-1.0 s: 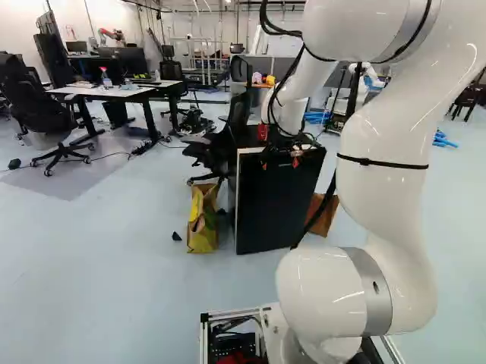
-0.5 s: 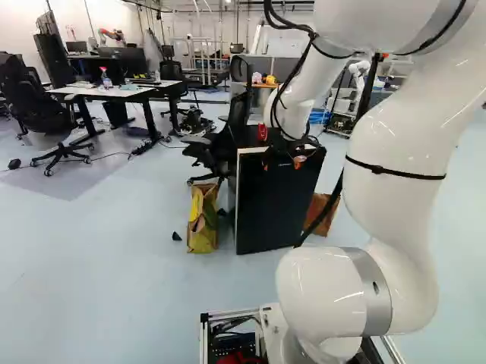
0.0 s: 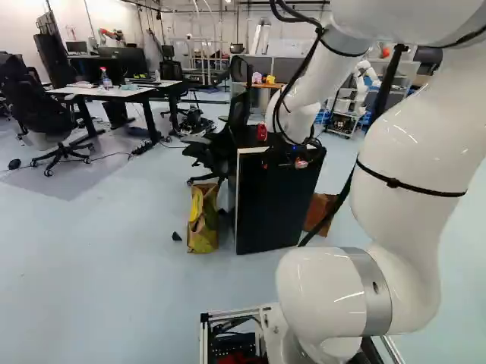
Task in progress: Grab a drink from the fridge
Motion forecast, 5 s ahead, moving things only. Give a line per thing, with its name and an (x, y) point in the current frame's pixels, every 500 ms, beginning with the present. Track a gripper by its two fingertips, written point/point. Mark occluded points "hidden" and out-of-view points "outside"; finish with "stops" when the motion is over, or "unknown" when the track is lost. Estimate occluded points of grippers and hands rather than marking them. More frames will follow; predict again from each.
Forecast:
robot's right gripper: (265, 167)/(294, 165) (259, 159)/(288, 156) (254, 146)/(283, 143) (252, 136)/(279, 134) (251, 128)/(277, 127) (252, 126)/(278, 126) (252, 126)/(277, 127) (251, 129)/(275, 129) (257, 129)/(269, 129) (259, 124)/(268, 124) (259, 120)/(268, 120)

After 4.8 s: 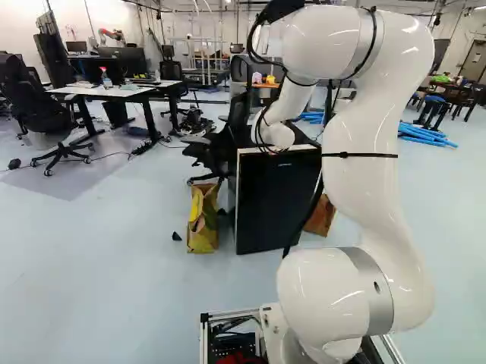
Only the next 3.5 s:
robot's right gripper: (259, 120)/(268, 120) (259, 120)/(268, 120) (258, 121)/(268, 121) (258, 125)/(268, 125) (258, 133)/(269, 133) (259, 146)/(270, 145) (259, 157)/(272, 156) (260, 163)/(273, 163)

